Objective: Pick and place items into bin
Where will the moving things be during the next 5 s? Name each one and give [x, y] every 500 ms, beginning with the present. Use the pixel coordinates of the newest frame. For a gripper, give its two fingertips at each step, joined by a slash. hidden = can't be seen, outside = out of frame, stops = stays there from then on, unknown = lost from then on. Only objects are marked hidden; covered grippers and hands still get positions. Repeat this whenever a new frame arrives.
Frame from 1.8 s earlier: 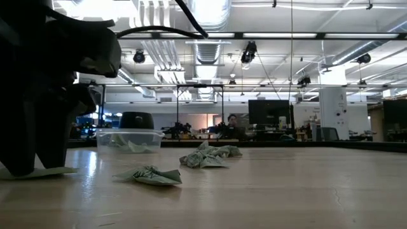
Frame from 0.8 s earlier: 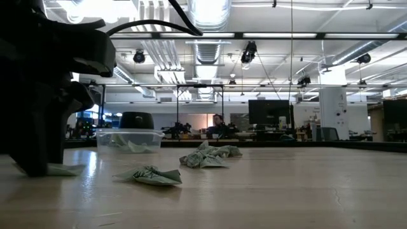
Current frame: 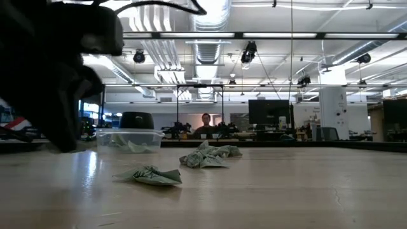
flat green packet: [67, 147] [156, 81] [146, 96] [136, 111] [136, 144] stops
robot's left gripper: [74, 147]/[73, 147] [158, 83]/[158, 83] [148, 89]/[149, 89] [135, 109]/[135, 110] [135, 108]/[135, 110] [114, 104]/[114, 103] [118, 70]/[115, 63] [107, 57]/[104, 49] [95, 67]/[91, 59] [88, 75]/[84, 67] [88, 75]/[84, 67]
robot's right gripper: outside outside outside outside outside [298, 28]/[296, 31] [250, 83]/[248, 84] [228, 124]/[226, 123] [235, 152]/[232, 149] [234, 154]/[232, 152] [230, 152]/[230, 152]

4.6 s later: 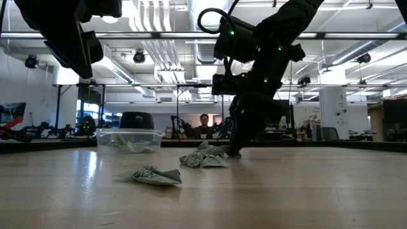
crumpled green packet: [227, 152] [226, 151] [235, 141] [306, 65] [368, 1] hidden hidden hidden hidden hidden hidden
robot's left gripper: [88, 75]/[84, 67] [88, 75]/[84, 67] [89, 79]/[85, 72] [109, 80]/[106, 76] [130, 76]/[130, 75] [140, 72]/[141, 70] [150, 62]/[151, 59] [156, 76]/[157, 74] [175, 94]/[175, 94] [188, 110]/[189, 109] [193, 122]/[194, 121]
robot's right gripper: [232, 153]/[231, 151] [230, 152]/[230, 152] [238, 142]/[238, 142] [297, 82]/[297, 82] outside outside outside outside outside outside outside

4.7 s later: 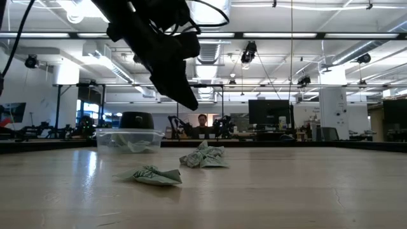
crumpled green packet: [202, 148] [202, 148] [202, 149] [202, 149] [201, 150] [200, 150] [199, 149] [201, 145] [193, 130] [158, 115] [132, 127]
robot's left gripper: [193, 108]/[194, 106] [194, 133]/[196, 132] [200, 141]/[203, 141] [199, 142]/[202, 142] [199, 143]/[201, 143] [199, 146]/[201, 146] [198, 147]/[199, 147] [202, 144]/[202, 144] [195, 125]/[195, 125] [157, 109]/[157, 109] [133, 120]/[133, 120]

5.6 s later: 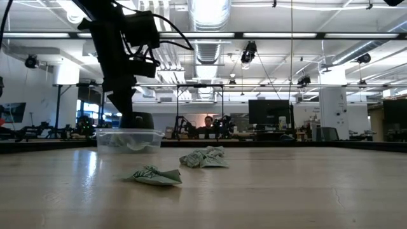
crumpled green packet: [215, 152] [215, 152] [215, 152] [215, 152] [215, 152] [215, 152] [216, 153] [228, 152] [236, 153] [238, 153] [242, 154]
robot's left gripper: [130, 117]/[130, 119] [130, 95]/[131, 91] [131, 51]/[131, 43] [138, 45]/[137, 35] [147, 51]/[146, 41] [136, 41]/[134, 29] [134, 46]/[132, 34] [134, 47]/[132, 35] [134, 48]/[132, 37] [130, 57]/[128, 47] [129, 60]/[127, 50]
robot's right gripper: outside [305, 36]/[305, 39] [257, 65]/[258, 72] [255, 92]/[259, 100] [224, 121]/[232, 127] [211, 142]/[221, 147] [205, 154]/[213, 155] [221, 155]/[224, 155] [225, 147]/[225, 147] [231, 149]/[233, 150] [239, 152]/[241, 155]

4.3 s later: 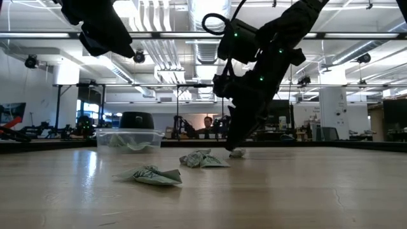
crumpled green packet: [237, 153] [240, 154] [244, 154] [245, 153] [244, 154] [244, 153] [245, 153] [244, 152] [257, 123] [323, 27] hidden
robot's left gripper: [132, 54]/[130, 44] [129, 60]/[127, 50] [129, 60]/[127, 50] [131, 58]/[129, 48] [132, 57]/[130, 47] [132, 57]/[130, 47] [131, 57]/[130, 47] [132, 57]/[130, 47] [132, 58]/[130, 48] [148, 48]/[147, 39] [161, 35]/[161, 26]
robot's right gripper: [228, 149]/[229, 149] [236, 151]/[238, 154] [246, 148]/[246, 154] [256, 147]/[253, 153] [250, 149]/[249, 155] [252, 151]/[250, 155] [252, 153]/[251, 154] [252, 153]/[252, 153] [261, 126]/[261, 126] [326, 40]/[326, 40] outside

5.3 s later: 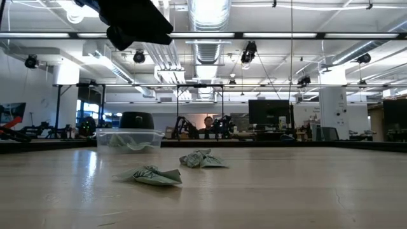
crumpled green packet: [198, 156] [198, 156] [198, 156] [198, 156] [198, 156] [199, 156] [199, 156] [198, 156] [203, 149] [221, 114] [171, 95]
robot's left gripper: [168, 41]/[169, 33] [177, 79]/[178, 73] [178, 96]/[180, 89] [185, 104]/[188, 97] [186, 103]/[191, 97] [197, 144]/[203, 141] [190, 156]/[195, 156] [191, 157]/[194, 158] [193, 154]/[194, 154] [218, 119]/[218, 119] [166, 95]/[166, 95]

